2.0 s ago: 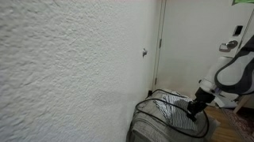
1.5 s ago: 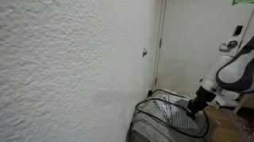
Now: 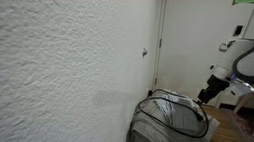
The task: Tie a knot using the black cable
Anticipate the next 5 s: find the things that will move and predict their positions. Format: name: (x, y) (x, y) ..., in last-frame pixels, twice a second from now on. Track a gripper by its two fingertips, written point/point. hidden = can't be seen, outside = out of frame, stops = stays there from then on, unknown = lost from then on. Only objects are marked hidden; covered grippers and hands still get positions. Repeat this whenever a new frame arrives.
gripper: (204, 102)/(199, 104) (203, 106)/(201, 107) (206, 115)/(203, 117) (207, 115)/(203, 116) (199, 113)/(194, 115) (199, 112)/(193, 115) (203, 113)/(195, 116) (204, 111)/(195, 115) (206, 113)/(197, 117) (207, 113)/(199, 118) (202, 115)/(195, 120)

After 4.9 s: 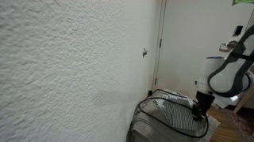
gripper: (203, 115)/(196, 120) (201, 116)/(195, 120) (201, 115)/(195, 119) (201, 114)/(196, 118) (203, 113)/(198, 118) (203, 114)/(199, 118) (203, 115)/(199, 119) (201, 117)/(199, 119) (201, 116)/(199, 118) (201, 104)/(199, 106) (200, 102)/(198, 104)

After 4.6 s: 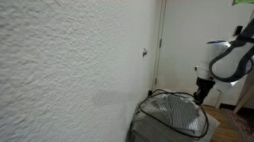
gripper: (200, 103)/(198, 104) (200, 102)/(198, 104) (199, 96)/(196, 98) (200, 94)/(197, 95) (198, 100)/(195, 101) (198, 100)/(195, 102) (200, 101)/(197, 103) (199, 103)/(196, 105) (204, 101)/(196, 105) (206, 100)/(196, 105) (206, 100)/(196, 105)

